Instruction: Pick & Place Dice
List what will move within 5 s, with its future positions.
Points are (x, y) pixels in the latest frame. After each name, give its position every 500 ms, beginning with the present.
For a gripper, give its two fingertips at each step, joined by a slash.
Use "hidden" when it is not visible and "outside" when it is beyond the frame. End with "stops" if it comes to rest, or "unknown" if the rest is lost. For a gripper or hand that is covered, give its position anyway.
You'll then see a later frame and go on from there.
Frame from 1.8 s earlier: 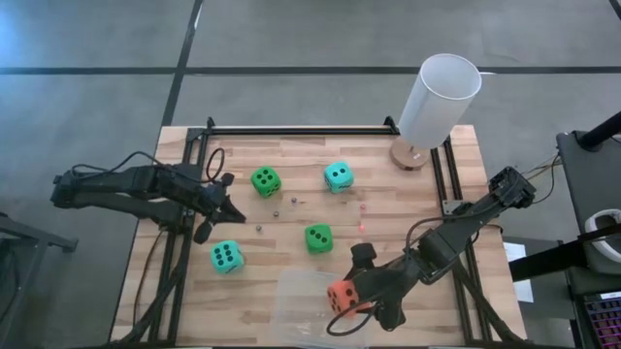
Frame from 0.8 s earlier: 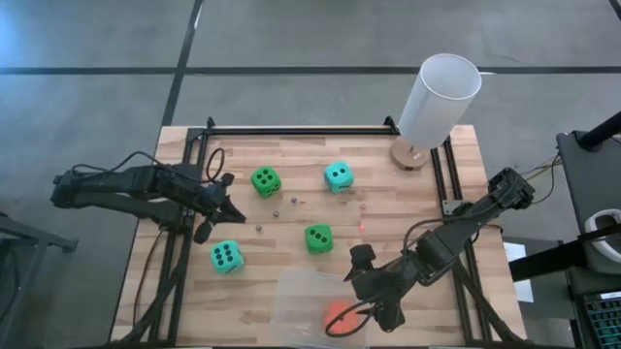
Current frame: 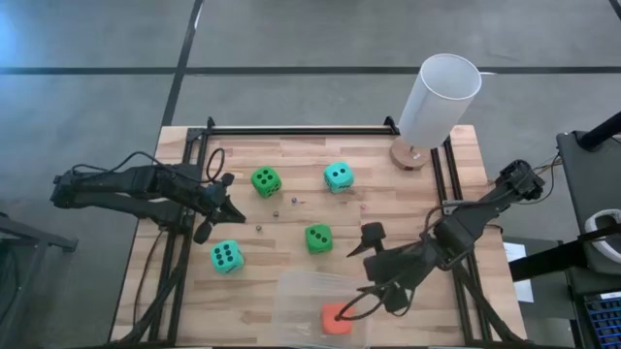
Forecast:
robot's left gripper: (245, 220)/(245, 222) (245, 220)/(245, 222) (245, 220)/(245, 222) (247, 215)/(247, 218) (241, 200)/(241, 200) (242, 205)/(242, 205) (237, 211)/(237, 211) (235, 211)/(235, 212) (234, 207)/(236, 216) (231, 216)/(234, 225) (227, 229)/(229, 239)
robot's right gripper: (358, 287)/(349, 256) (360, 273)/(352, 242) (358, 257)/(354, 227) (352, 245)/(351, 215) (350, 244)/(349, 214) (350, 243)/(351, 213) (350, 244)/(352, 213) (351, 248)/(352, 218) (353, 254)/(352, 224) stops

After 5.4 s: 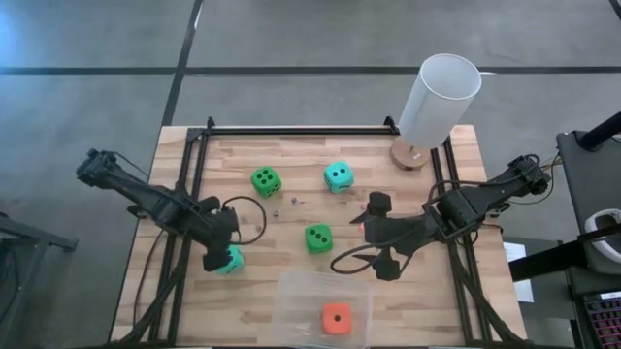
robot's left gripper: (228, 234)/(229, 244) (229, 234)/(231, 244) (223, 236)/(227, 249) (221, 238)/(228, 262) stops

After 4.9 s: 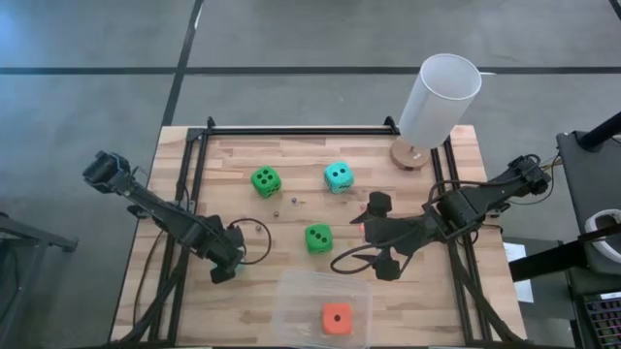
turquoise die: (227, 257) (228, 256) (228, 255) (228, 255) (228, 255) (229, 252) (237, 251) (258, 251) (278, 251) (297, 280) (306, 302)
robot's left gripper: (222, 240)/(228, 264) (222, 239)/(229, 263) (222, 236)/(229, 261) (222, 237)/(229, 260) (223, 238)/(229, 260) (222, 237)/(230, 259) (224, 230)/(232, 252) (244, 218)/(249, 244) (275, 231)/(273, 261) (294, 265)/(289, 297) (302, 287)/(298, 320)

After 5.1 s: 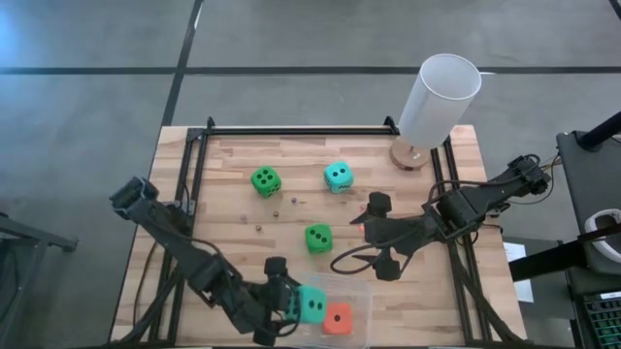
robot's right gripper: (354, 255)/(351, 225) (354, 255)/(351, 225) (354, 255)/(351, 225) (354, 255)/(351, 225) (354, 255)/(351, 225) (354, 255)/(351, 225) (354, 255)/(350, 224) (354, 273)/(347, 242) (349, 295)/(339, 266) (345, 299)/(336, 269) (345, 302)/(335, 272)

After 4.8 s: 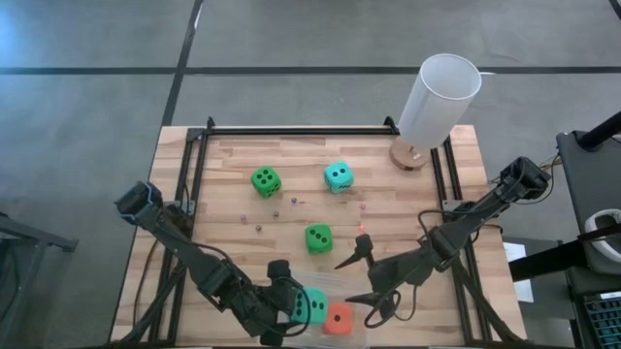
robot's right gripper: (345, 299)/(335, 269) (347, 306)/(335, 276) (347, 306)/(335, 276) (347, 306)/(335, 276) (335, 318)/(322, 289) (323, 330)/(309, 302) stops

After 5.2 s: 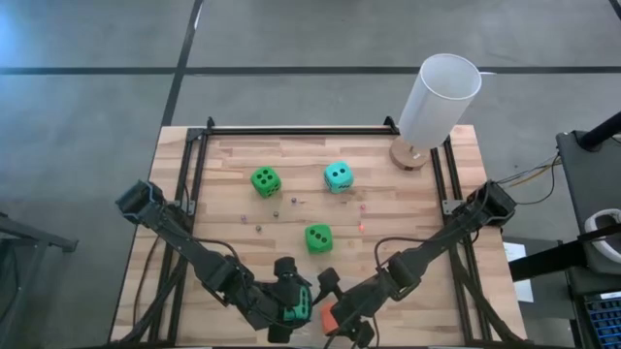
turquoise die: (296, 303) (300, 304) (309, 304) (316, 304) (304, 303) stops
robot's left gripper: (312, 286)/(311, 320) (315, 285)/(314, 320) (317, 285)/(315, 320) (318, 286)/(317, 321) (316, 285)/(314, 319) (309, 272)/(308, 306) (299, 237)/(303, 267) (290, 206)/(300, 231) (265, 176)/(282, 194) (254, 155)/(270, 172) (257, 157)/(270, 175)
robot's right gripper: (326, 334)/(311, 307) (325, 335)/(309, 308) (322, 333)/(306, 305) (323, 329)/(309, 302) (340, 330)/(323, 303) (354, 314)/(340, 284) (367, 279)/(360, 246) (372, 259)/(370, 228) (373, 258)/(371, 226) (375, 257)/(372, 224) (372, 239)/(376, 207)

